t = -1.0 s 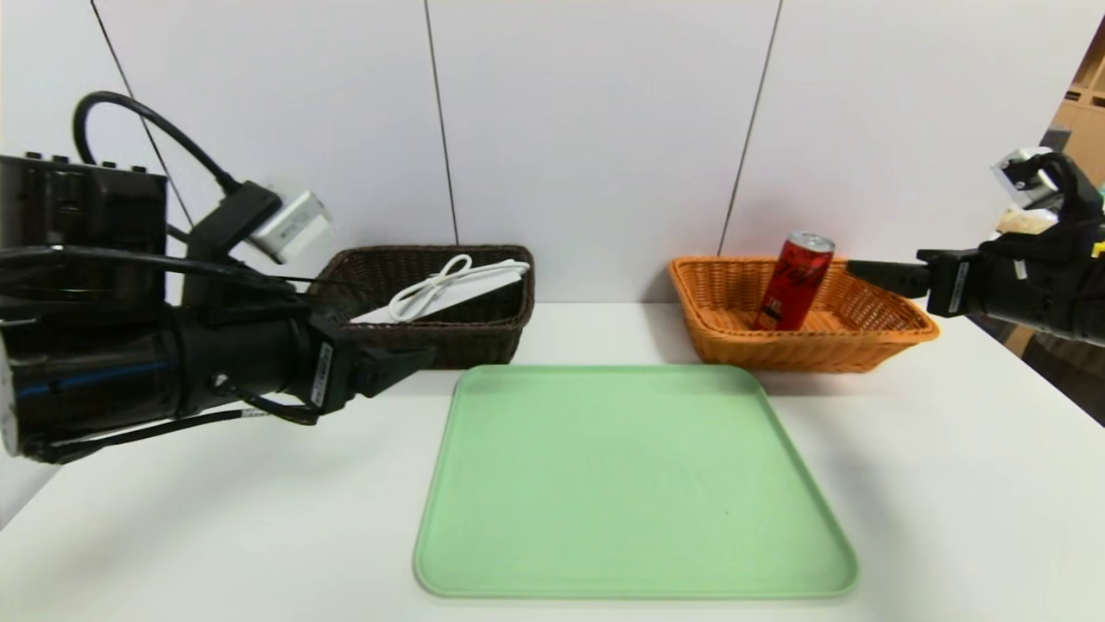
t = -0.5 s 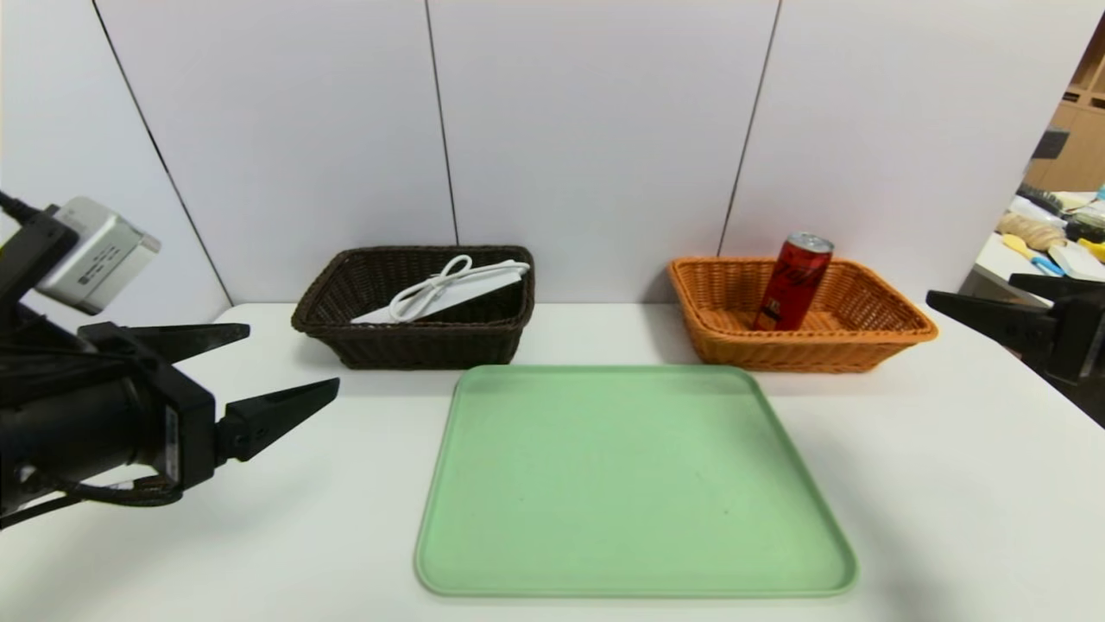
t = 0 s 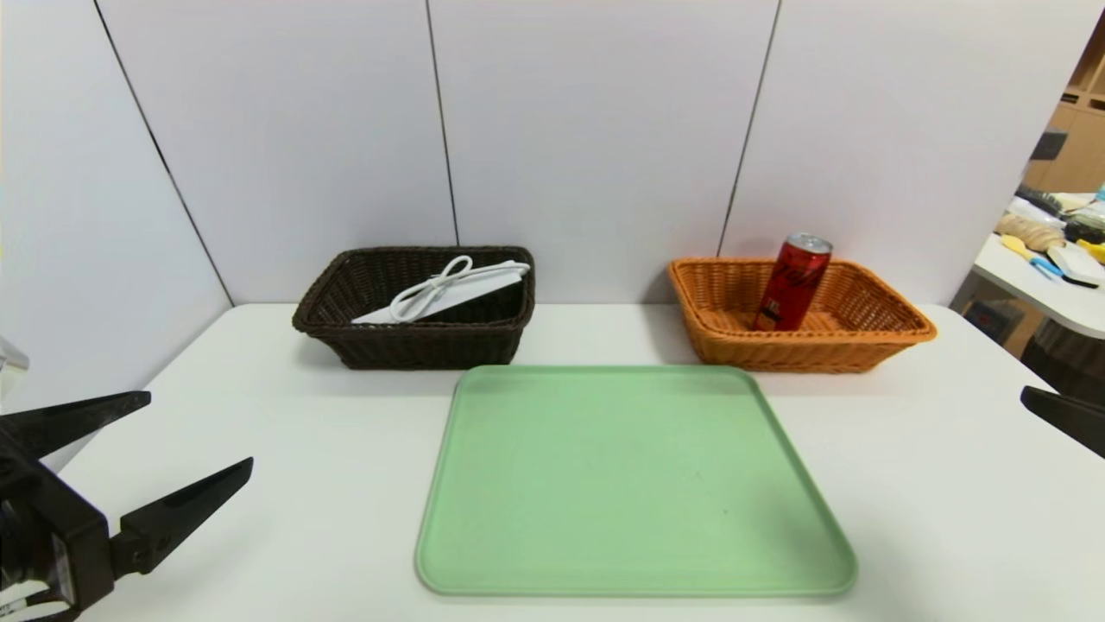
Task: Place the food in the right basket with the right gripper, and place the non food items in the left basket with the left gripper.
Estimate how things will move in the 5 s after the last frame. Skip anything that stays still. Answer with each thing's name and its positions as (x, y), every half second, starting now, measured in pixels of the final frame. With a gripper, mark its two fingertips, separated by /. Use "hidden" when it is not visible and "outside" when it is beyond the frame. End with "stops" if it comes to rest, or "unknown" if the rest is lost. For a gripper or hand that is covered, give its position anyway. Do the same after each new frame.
robot's left gripper: (143, 401)/(245, 457) (77, 448)/(190, 501) (35, 498)/(153, 556) (27, 570)/outside (10, 599)/outside outside outside outside stops
robot's right gripper: (1036, 378)/outside outside outside outside outside outside outside outside outside stops

